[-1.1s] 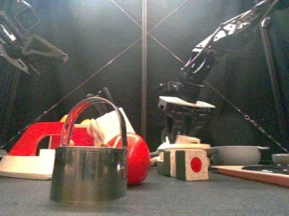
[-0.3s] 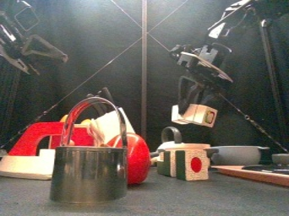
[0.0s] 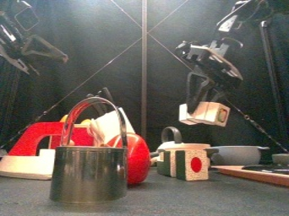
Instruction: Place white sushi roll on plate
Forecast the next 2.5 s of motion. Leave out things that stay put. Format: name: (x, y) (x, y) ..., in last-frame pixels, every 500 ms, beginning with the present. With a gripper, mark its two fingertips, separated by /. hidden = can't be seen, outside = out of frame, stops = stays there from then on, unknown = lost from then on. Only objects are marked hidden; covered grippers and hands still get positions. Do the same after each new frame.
white sushi roll: (204, 114) (242, 111) (282, 115) (287, 146) (287, 155) (287, 156)
right gripper: (190, 113)/(203, 113) (227, 112)/(237, 111) (283, 114)/(287, 114) outside outside outside

